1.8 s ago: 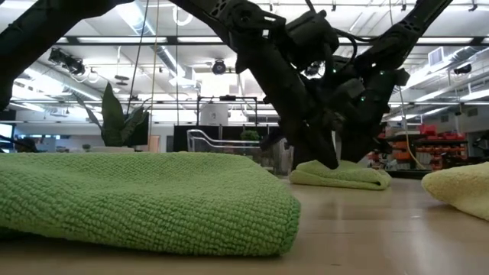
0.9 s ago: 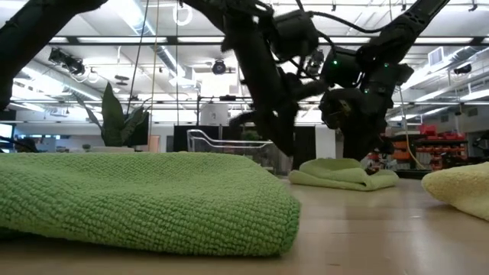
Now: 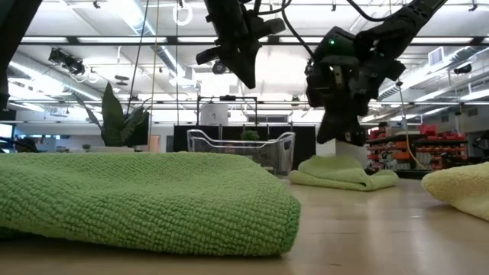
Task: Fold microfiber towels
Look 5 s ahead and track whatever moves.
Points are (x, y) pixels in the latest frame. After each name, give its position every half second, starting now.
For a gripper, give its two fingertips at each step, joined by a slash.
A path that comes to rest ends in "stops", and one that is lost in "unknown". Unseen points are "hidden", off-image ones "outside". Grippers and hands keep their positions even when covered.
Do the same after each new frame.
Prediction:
light green microfiber towel: (342, 175) (342, 176) (332, 175) (321, 175) (321, 176) (314, 176) (307, 176) (306, 174) (304, 173) (305, 176) (306, 177)
robot's left gripper: (252, 88)/(253, 88) (248, 89)/(250, 89) (248, 89)/(250, 89) (249, 89)/(250, 89) (249, 89)/(250, 89) (247, 90)/(249, 89) (232, 55)/(234, 54) (227, 50)/(229, 49) (227, 50)/(227, 50) (215, 52)/(216, 51) (212, 53)/(214, 52)
robot's right gripper: (319, 142)/(319, 142) (377, 166)/(377, 166) (360, 184)/(360, 184) (325, 162)/(325, 162) (345, 172)/(345, 172) (341, 183)/(341, 183) (312, 171)/(312, 171) (291, 158)/(291, 158) (259, 132)/(259, 132) (324, 154)/(324, 154) (320, 170)/(320, 170)

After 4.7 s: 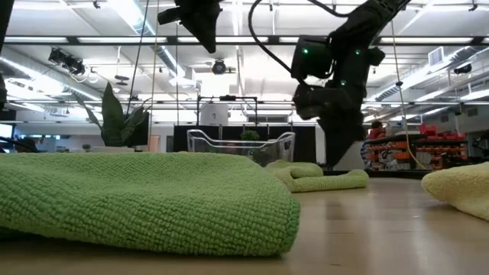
light green microfiber towel: (306, 177) (306, 177) (294, 178) (280, 176) (267, 175) (259, 176) stops
robot's left gripper: (213, 52)/(214, 52) (213, 52)/(215, 52) (213, 52)/(215, 52) (214, 51)/(216, 51) (210, 36)/(211, 36) (208, 24)/(208, 24) stops
robot's right gripper: (328, 166)/(328, 166) (319, 171)/(319, 171) (302, 177)/(302, 177) (267, 175)/(267, 175) (215, 163)/(215, 163) (201, 160)/(201, 160) (255, 152)/(256, 153) (260, 157)/(262, 160) (270, 164)/(271, 167) (260, 166)/(262, 169) (275, 175)/(277, 176)

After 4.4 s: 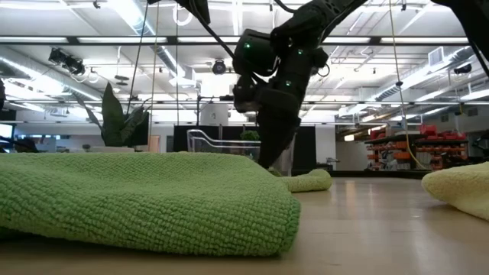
light green microfiber towel: (258, 178) (258, 178) (258, 179) (258, 179) (258, 179) (258, 179) (258, 179) (261, 179) (262, 179) (269, 179) (282, 178)
robot's left gripper: (208, 25)/(209, 24) (208, 25)/(209, 24) (177, 48)/(179, 47) (170, 91)/(173, 90) (181, 130)/(189, 125) (175, 164)/(189, 156) (188, 191)/(209, 178) (215, 175)/(239, 154) (211, 194)/(235, 174) (224, 194)/(244, 178) (242, 201)/(259, 186)
robot's right gripper: (262, 167)/(263, 169) (270, 180)/(272, 181) (283, 132)/(285, 133) (300, 78)/(301, 80) (319, 25)/(319, 29) (329, 22)/(328, 26) stops

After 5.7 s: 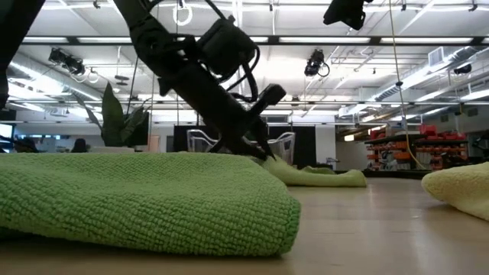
light green microfiber towel: (296, 175) (301, 170) (302, 167) (293, 169) (291, 172) (289, 174) (292, 174) (295, 175) (299, 175) stops
robot's left gripper: (275, 162)/(276, 161) (279, 159)/(279, 159) (290, 126)/(290, 126) (272, 145)/(273, 144) (265, 155)/(267, 153) (252, 166)/(258, 162) (258, 163)/(267, 155) (254, 167)/(264, 159) (235, 179)/(247, 172) (246, 161)/(257, 153) (242, 163)/(257, 152)
robot's right gripper: (325, 19)/(325, 24) (325, 20)/(325, 24) (322, 31)/(321, 35) (324, 37)/(324, 41) (331, 118)/(332, 122) (336, 138)/(338, 142) (343, 172)/(345, 174) (357, 185)/(357, 185) (367, 185)/(367, 186) stops

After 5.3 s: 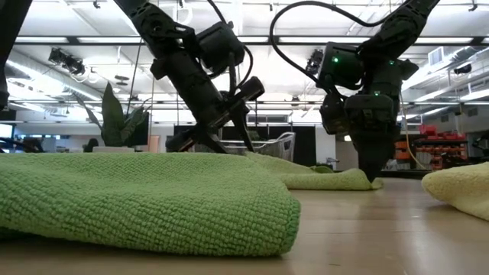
light green microfiber towel: (300, 174) (300, 175) (301, 176) (306, 175) (312, 172) (313, 169) (313, 166) (312, 163) (313, 159) (317, 156) (321, 158)
robot's left gripper: (238, 166)/(254, 154) (238, 164)/(255, 151) (242, 166)/(259, 153) (259, 170)/(265, 164) (278, 150)/(279, 149) (294, 129)/(294, 128) (284, 140)/(284, 139) (290, 126)/(291, 125) (294, 120)/(294, 119) (294, 124)/(295, 123) (308, 113)/(309, 112)
robot's right gripper: (366, 184)/(366, 186) (363, 183)/(363, 185) (356, 181)/(357, 183) (362, 183)/(363, 184) (365, 184)/(365, 185) (369, 186)/(369, 186) (353, 153)/(354, 153) (343, 152)/(346, 155) (329, 151)/(331, 156) (348, 161)/(353, 165) (354, 161)/(360, 165)

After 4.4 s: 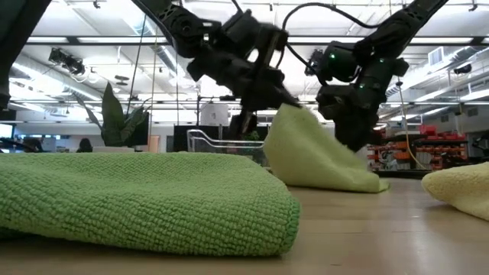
light green microfiber towel: (316, 156) (322, 155) (319, 168) (324, 161) (325, 166) (325, 173) (328, 176) (335, 177) (344, 176) stops
robot's left gripper: (297, 112)/(297, 111) (314, 107)/(314, 106) (310, 137)/(310, 136) (322, 110)/(322, 109) (313, 157)/(314, 156) (292, 174)/(293, 174) (298, 174)/(302, 171) (300, 173)/(302, 171) (301, 175)/(303, 174) (296, 162)/(298, 160) (276, 170)/(285, 164)
robot's right gripper: (338, 159)/(343, 163) (354, 161)/(360, 164) (351, 161)/(357, 164) (340, 146)/(346, 150) (346, 130)/(352, 134) (359, 126)/(363, 131) (353, 149)/(356, 152) (362, 183)/(362, 183) stops

